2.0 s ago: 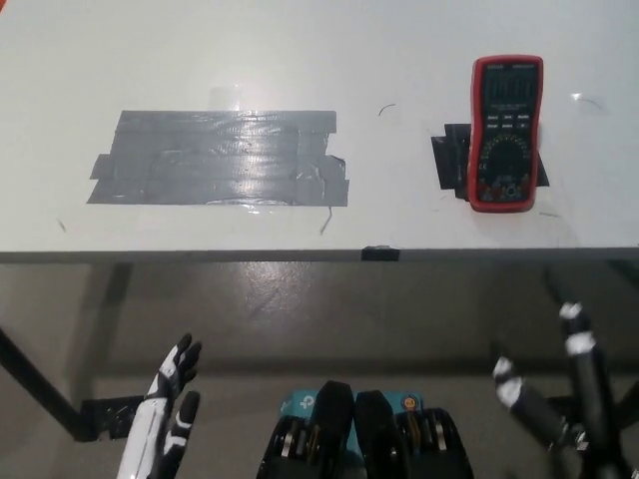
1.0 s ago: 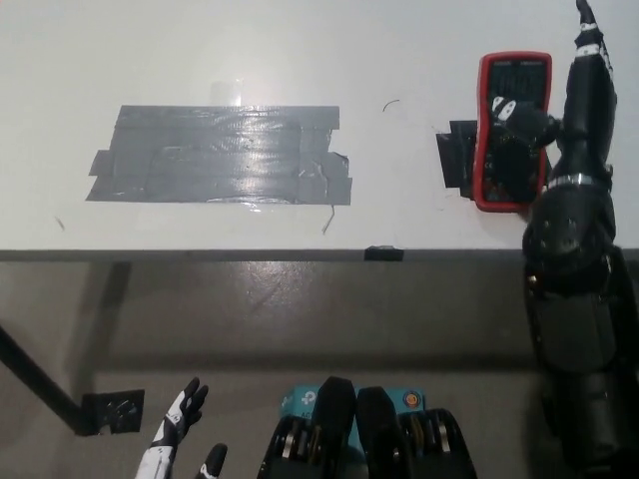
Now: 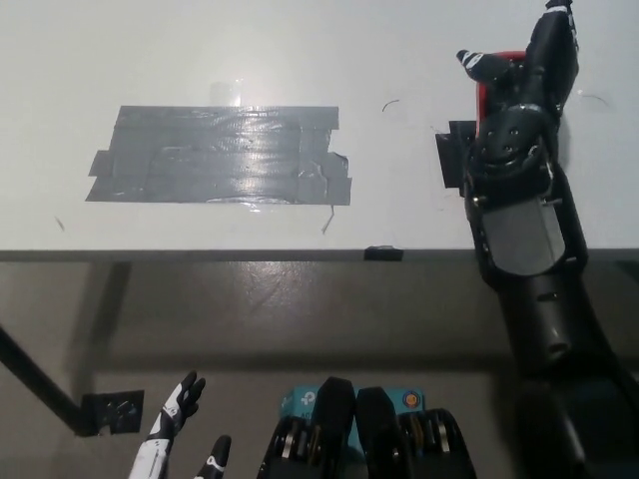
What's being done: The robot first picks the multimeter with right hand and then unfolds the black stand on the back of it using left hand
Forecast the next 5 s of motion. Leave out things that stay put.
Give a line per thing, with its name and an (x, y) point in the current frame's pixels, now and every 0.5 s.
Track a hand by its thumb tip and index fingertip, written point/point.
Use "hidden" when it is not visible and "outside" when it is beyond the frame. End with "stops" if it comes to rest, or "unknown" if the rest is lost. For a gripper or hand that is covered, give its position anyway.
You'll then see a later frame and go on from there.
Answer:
red multimeter with black stand: (507, 134) (507, 134) (507, 134) (507, 134) (507, 134) (507, 134) (514, 127) (527, 99) (527, 114) (506, 198) (504, 232)
right robot hand: (459, 54)/(559, 0) (470, 67)/(568, 0) (479, 61)/(578, 0) (466, 75)/(561, 3) (470, 99)/(557, 37) (463, 105)/(559, 57) (478, 93)/(563, 73) (495, 57)/(579, 51) (508, 64)/(586, 78) (512, 151)/(560, 181) (532, 180)/(539, 204)

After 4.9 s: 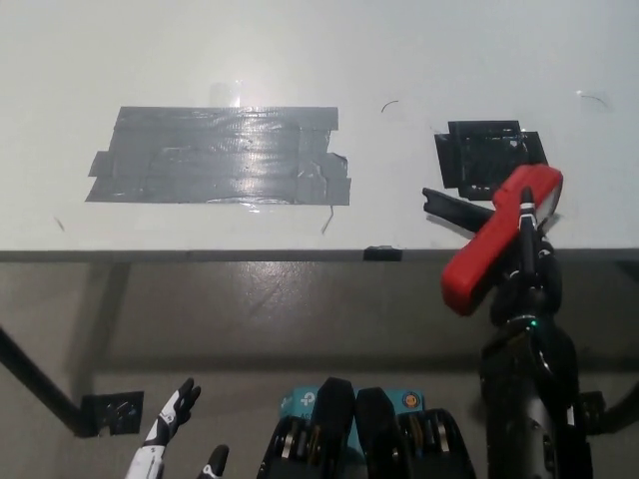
red multimeter with black stand: (502, 241) (512, 196) (511, 189) (473, 259) (462, 272) (462, 267) (482, 280) (498, 295) (516, 278) (531, 270) (539, 265)
left robot hand: (223, 447)/(192, 379) (222, 422)/(193, 353) (195, 402)/(173, 290) (135, 449)/(159, 199) (156, 475)/(289, 183) (215, 477)/(338, 241) (242, 477)/(350, 263) (249, 477)/(356, 280) (302, 477)/(401, 358) (362, 477)/(444, 416) (390, 477)/(443, 417)
right robot hand: (526, 190)/(543, 216) (553, 143)/(522, 159) (571, 126)/(474, 122) (546, 190)/(398, 172) (534, 202)/(379, 184) (536, 197)/(376, 177) (570, 212)/(385, 181) (596, 227)/(393, 188) (620, 210)/(410, 169) (636, 201)/(425, 152) (637, 198)/(434, 141)

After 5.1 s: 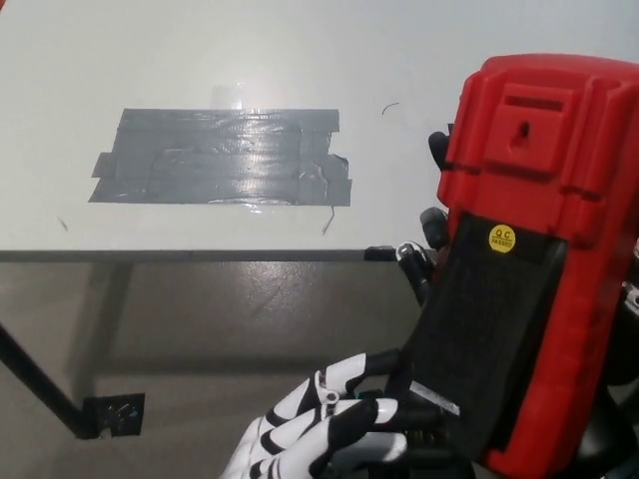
red multimeter with black stand: (540, 264) (592, 175) (593, 135) (500, 136) (454, 166) (472, 159) (457, 159) (454, 162) (449, 163) (449, 172) (449, 176)
left robot hand: (394, 477)/(440, 414) (393, 436)/(395, 392) (364, 398)/(342, 364) (340, 392)/(317, 352) (333, 403)/(318, 359) (323, 408)/(307, 365) (314, 408)/(298, 359) (314, 400)/(297, 353) (310, 397)/(293, 348) (310, 397)/(293, 347) (310, 394)/(293, 343)
right robot hand: (637, 198)/(435, 139) (637, 98)/(544, 72) (630, 71)/(571, 73) (496, 86)/(510, 85) (414, 137)/(467, 109) (423, 155)/(464, 99) (411, 171)/(434, 105) (411, 173)/(426, 107) (405, 146)/(402, 73) (388, 104)/(379, 11) (363, 172)/(351, 67)

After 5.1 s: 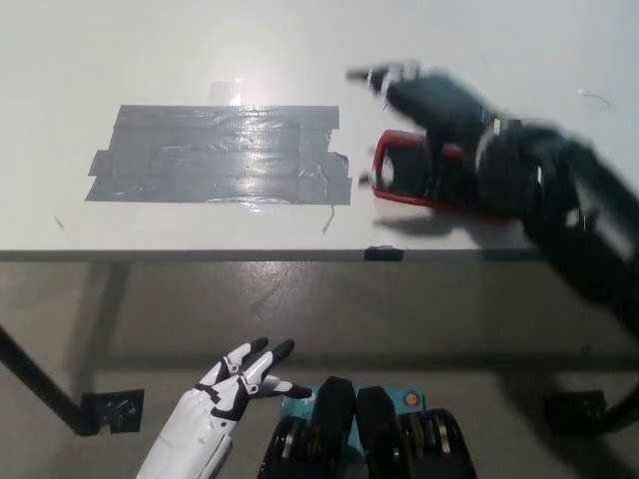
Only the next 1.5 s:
left robot hand: (310, 393)/(293, 342) (310, 397)/(293, 342) (303, 394)/(284, 334) (302, 389)/(283, 329)
right robot hand: (359, 181)/(347, 75) (350, 307)/(342, 189) (434, 210)/(479, 71) (466, 218)/(528, 79)

